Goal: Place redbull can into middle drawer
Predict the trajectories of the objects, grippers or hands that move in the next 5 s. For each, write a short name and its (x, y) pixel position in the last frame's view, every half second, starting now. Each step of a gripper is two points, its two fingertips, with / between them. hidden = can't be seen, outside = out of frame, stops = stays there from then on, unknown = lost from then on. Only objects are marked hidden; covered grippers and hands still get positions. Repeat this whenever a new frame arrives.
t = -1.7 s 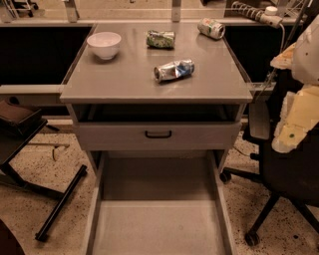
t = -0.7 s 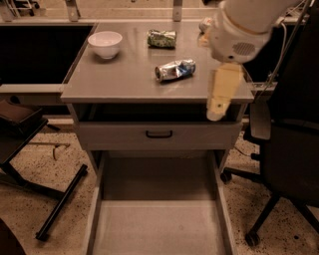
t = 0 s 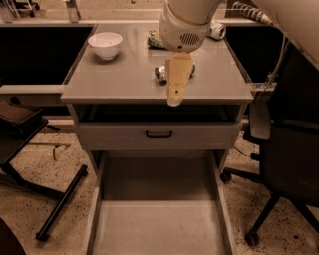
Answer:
robot gripper with yellow fingers: (174, 103)/(158, 36) (166, 87)/(150, 25) (164, 81)/(150, 26) (166, 78)/(153, 30) (170, 73)/(159, 29) (174, 72)/(165, 30) (178, 76)/(171, 36) (188, 75)/(179, 36) (192, 78)/(182, 39) (192, 83)/(183, 45) (191, 87)/(181, 50)

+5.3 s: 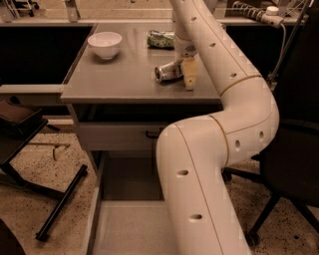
robot gripper with yellow fingers: (190, 89)/(180, 52) (190, 88)/(182, 59) (189, 87)/(182, 62) (189, 84)/(182, 62) (188, 82)/(182, 63) (188, 82)/(182, 63) (188, 82)/(182, 63) (188, 82)/(182, 63) (188, 82)/(182, 63) (186, 78)/(182, 61) (190, 89)/(179, 51)

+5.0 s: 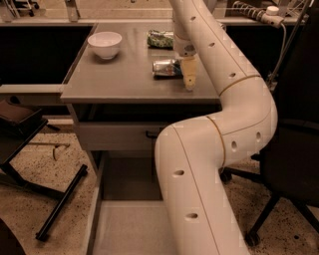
dented silver and blue Red Bull can: (172, 68) (172, 68) (172, 68) (172, 68) (172, 68) (185, 58) (198, 48) (222, 36) (232, 30) (237, 27) (233, 26)
robot gripper with yellow fingers: (190, 89)/(179, 51) (189, 88)/(178, 50) (186, 84)/(174, 47) (185, 82)/(175, 50) (182, 77)/(178, 59) (195, 67)/(191, 49) (208, 57)/(203, 39) (234, 48)/(231, 27) (244, 44)/(241, 21) (249, 42)/(246, 16) (244, 41)/(239, 13)

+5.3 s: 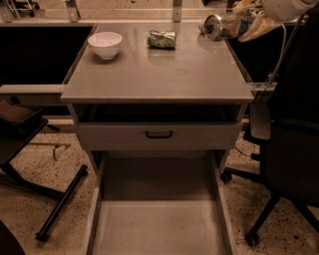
dented silver and blue Red Bull can: (230, 26) (247, 33) (264, 49) (239, 93) (213, 141) (211, 144) (195, 163) (188, 188) (192, 202) (189, 193) (181, 197)
robot gripper with yellow fingers: (240, 40)/(235, 11) (258, 48)/(252, 16) (274, 68)/(268, 31) (249, 110)/(242, 74) (221, 153)/(215, 124) (218, 157)/(211, 128) (202, 175)/(196, 146) (199, 197)/(192, 173) (205, 209)/(197, 187) (201, 201)/(195, 180) (193, 205)/(187, 184)

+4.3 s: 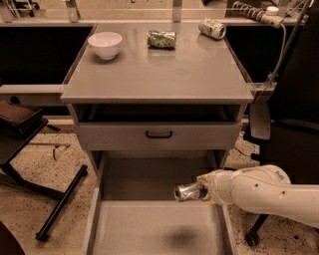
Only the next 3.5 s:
dented silver and blue Red Bull can: (191, 192) (184, 195) (172, 204) (159, 212) (151, 217) (148, 216) (146, 215) (145, 213)
robot gripper with yellow fingers: (203, 200)/(198, 178) (196, 204)/(190, 182) (184, 211)/(177, 191) (171, 219)/(164, 200) (161, 224)/(156, 205) (159, 222)/(153, 203) (156, 221)/(151, 202) (155, 220)/(150, 200)

